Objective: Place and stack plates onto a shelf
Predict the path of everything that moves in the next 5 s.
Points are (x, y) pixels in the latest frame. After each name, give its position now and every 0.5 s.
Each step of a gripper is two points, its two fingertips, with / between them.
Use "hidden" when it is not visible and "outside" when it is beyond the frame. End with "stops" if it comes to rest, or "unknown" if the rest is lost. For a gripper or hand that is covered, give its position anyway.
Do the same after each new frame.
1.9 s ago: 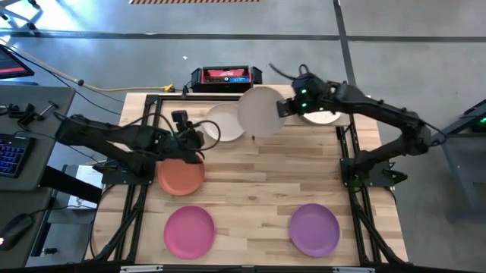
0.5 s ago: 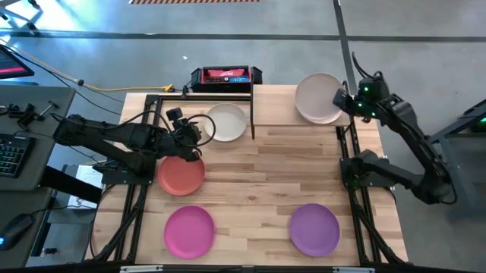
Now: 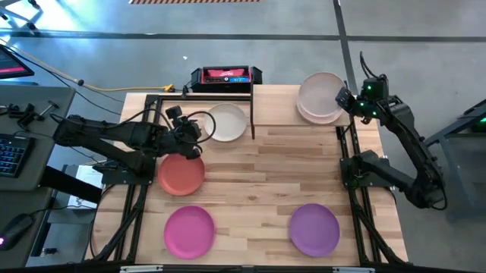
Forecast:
robot's right gripper: (339, 104)/(339, 104) (337, 104)/(338, 105) (337, 105)/(338, 105) (334, 106)/(338, 109) (335, 111)/(339, 114) (335, 111)/(339, 114) (331, 112)/(335, 114) (328, 114)/(332, 116) (307, 108)/(311, 109) (291, 106)/(295, 107) (285, 107)/(290, 107)

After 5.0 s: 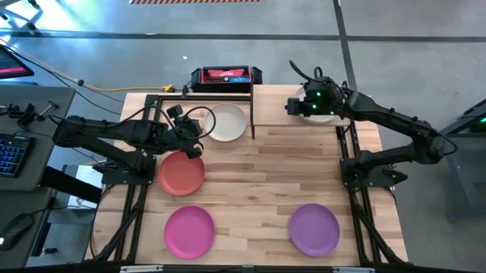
robot's left gripper: (199, 120)/(202, 128) (199, 120)/(202, 128) (199, 120)/(202, 128) (199, 120)/(202, 128) (200, 127)/(203, 134) (195, 135)/(198, 142) (195, 137)/(198, 144) (195, 138)/(199, 144) (196, 139)/(201, 146) (200, 144)/(204, 150) (201, 144)/(205, 150)
robot's right gripper: (285, 107)/(290, 107) (283, 112)/(288, 111) (290, 113)/(296, 112) (295, 112)/(301, 112) (279, 120)/(283, 119) (272, 154)/(275, 151) (280, 185)/(282, 180) (289, 203)/(289, 197) (292, 211)/(291, 204) (297, 213)/(295, 207) (297, 214)/(294, 208)

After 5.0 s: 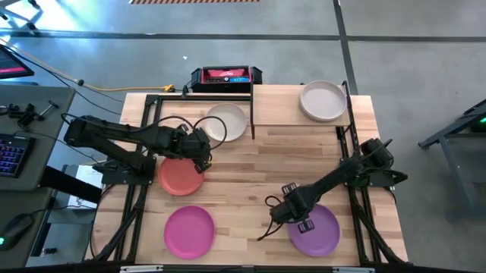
purple plate: (314, 230) (312, 231) (309, 233) (307, 231) (300, 224) (290, 209) (285, 169) (280, 129) (276, 97) stops
robot's right gripper: (297, 214)/(294, 208) (298, 212)/(297, 208) (301, 209)/(301, 209) (300, 206)/(300, 206) (298, 199)/(298, 199) (295, 184)/(295, 184) (294, 153)/(294, 153) (293, 118)/(293, 118) (300, 91)/(300, 91) (297, 91)/(297, 91) (297, 95)/(297, 95)

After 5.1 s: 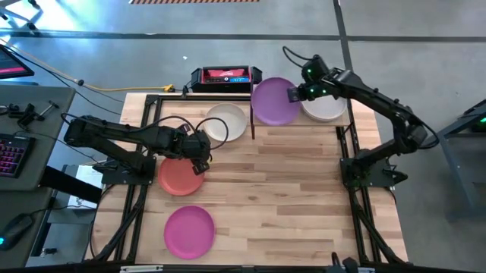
robot's left gripper: (201, 145)/(204, 152) (201, 145)/(204, 152) (201, 145)/(204, 152) (201, 145)/(204, 152) (201, 146)/(204, 153) (201, 146)/(204, 153) (196, 153)/(199, 160) (194, 166)/(199, 171) (194, 178)/(200, 183) (197, 185)/(202, 190) (196, 186)/(200, 189)
robot's right gripper: (296, 95)/(296, 95) (297, 94)/(298, 94) (290, 93)/(294, 93) (280, 125)/(283, 124) (276, 133)/(279, 132) (277, 127)/(280, 125) (273, 136)/(276, 135) (272, 149)/(274, 147) (272, 153)/(274, 151) stops

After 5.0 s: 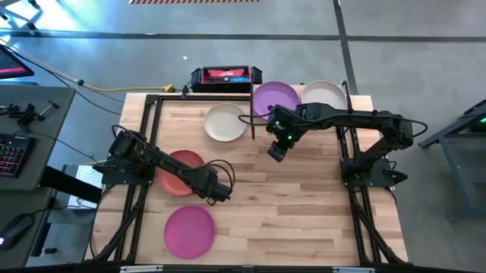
coral red plate: (182, 173) (187, 172) (195, 171) (207, 161) (221, 153) (229, 147) (232, 145) (234, 143) (235, 145) (241, 135) (247, 126)
robot's left gripper: (196, 186)/(200, 189) (197, 189)/(197, 189) (199, 195)/(199, 195) (201, 182)/(201, 182) (213, 170)/(213, 171) (217, 165)/(217, 165) (220, 162)/(219, 162) (221, 163)/(221, 163) (220, 166)/(219, 169) (225, 161)/(225, 168) (217, 155)/(218, 162)
robot's right gripper: (272, 154)/(274, 151) (272, 154)/(273, 151) (263, 147)/(264, 144) (253, 139)/(255, 137) (252, 138)/(254, 135) (253, 136)/(255, 134) (253, 135)/(255, 133) (254, 134)/(254, 134) (255, 132)/(255, 132) (260, 124)/(260, 124) (266, 115)/(266, 114)

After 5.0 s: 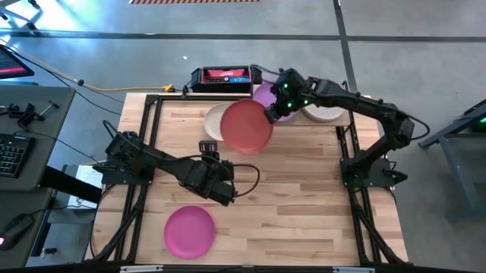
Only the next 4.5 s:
coral red plate: (247, 126) (263, 99) (277, 86) (274, 91) (277, 94) (278, 95) (277, 97) stops
robot's left gripper: (217, 155)/(218, 162) (214, 145)/(216, 152) (203, 126)/(206, 134) (191, 111)/(194, 118) stops
robot's right gripper: (266, 115)/(266, 114) (284, 92)/(284, 92) (298, 83)/(298, 83) (295, 88)/(295, 88) (297, 90)/(297, 90) (296, 89)/(299, 89) (296, 96)/(299, 96) (298, 101)/(301, 101) stops

